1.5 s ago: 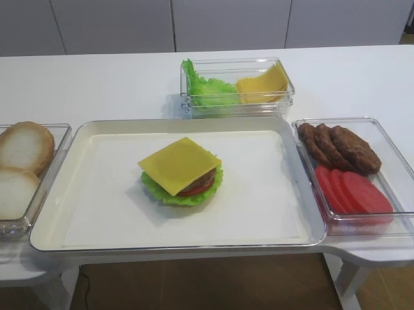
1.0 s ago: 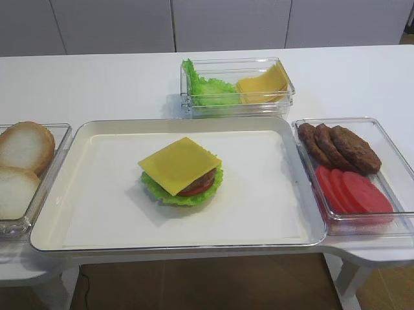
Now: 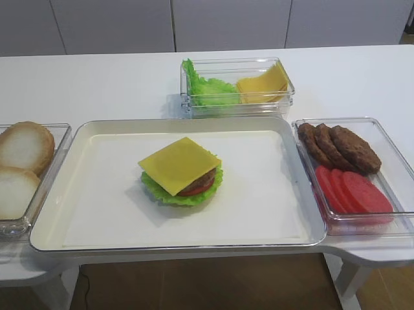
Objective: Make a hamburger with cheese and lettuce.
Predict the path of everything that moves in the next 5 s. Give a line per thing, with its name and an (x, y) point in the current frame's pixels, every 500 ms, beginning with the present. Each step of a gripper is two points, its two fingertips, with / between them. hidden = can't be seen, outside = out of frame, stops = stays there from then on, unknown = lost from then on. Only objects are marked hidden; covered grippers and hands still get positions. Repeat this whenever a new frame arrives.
sesame top bun: (11, 193) (11, 193) (11, 193) (11, 193) (11, 193) (11, 193) (11, 193) (11, 193) (11, 193) (12, 189) (3, 189)

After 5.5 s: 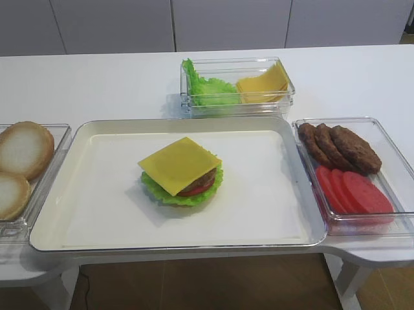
sesame top bun: hidden (2, 162) (41, 133) (80, 104) (134, 108) (153, 119) (160, 131) stops
robot's left gripper: outside outside outside (41, 81)/(56, 87) (123, 81)/(134, 90) (146, 91)/(156, 101) (153, 105)/(162, 115) stops

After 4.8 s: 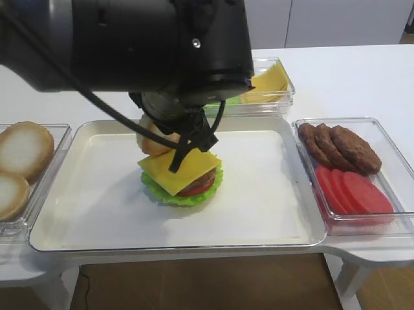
sesame top bun: (163, 131) (163, 132) (164, 133) (165, 135) (167, 137) (170, 139) stops
robot's left gripper: (155, 105)/(163, 115) (155, 107)/(163, 117) (155, 108)/(164, 117) (157, 111)/(166, 120) (158, 111)/(169, 123) (162, 115)/(173, 127) (162, 107)/(173, 119) (163, 112)/(174, 124) stops

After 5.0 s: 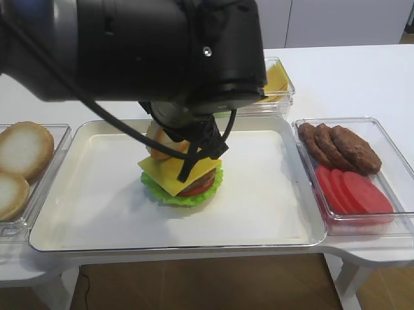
sesame top bun: (172, 136) (172, 136) (171, 135) (170, 133) (168, 136) (168, 137) (168, 138) (168, 138) (169, 140) (171, 144) (173, 146)
robot's left gripper: (163, 110)/(173, 121) (164, 111)/(172, 121) (164, 107)/(172, 117) (162, 107)/(170, 117) (160, 112)/(168, 122) (160, 113)/(169, 123) (159, 115)/(170, 127) (159, 116)/(170, 127) (157, 118)/(172, 135) (158, 131)/(175, 147) (159, 136)/(176, 152)

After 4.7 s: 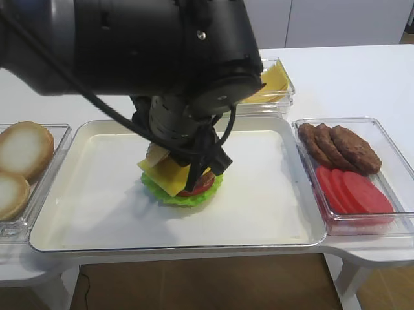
sesame top bun: (172, 145) (173, 146) (174, 148) (175, 149) (177, 150) (178, 151) (180, 152) (179, 151) (180, 151) (182, 155) (183, 157)
robot's left gripper: (159, 134)/(176, 150) (160, 138)/(177, 154) (159, 142)/(179, 159) (160, 141)/(183, 161) (159, 143)/(187, 166) (161, 140)/(194, 168) (162, 139)/(196, 168) (162, 136)/(195, 165) (159, 134)/(193, 162) (165, 137)/(203, 167) (167, 141)/(207, 171)

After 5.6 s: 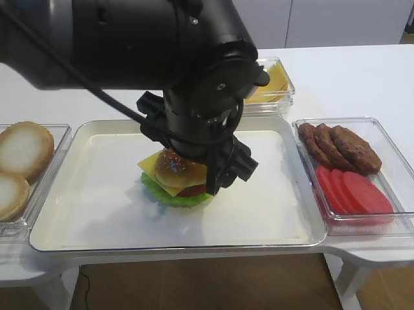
sesame top bun: (185, 163) (178, 156) stops
robot's left gripper: (175, 146)/(216, 175) (166, 141)/(207, 168) (166, 141)/(207, 168) (164, 120)/(206, 148) (85, 85)/(129, 102) outside/(30, 69) outside outside outside stops

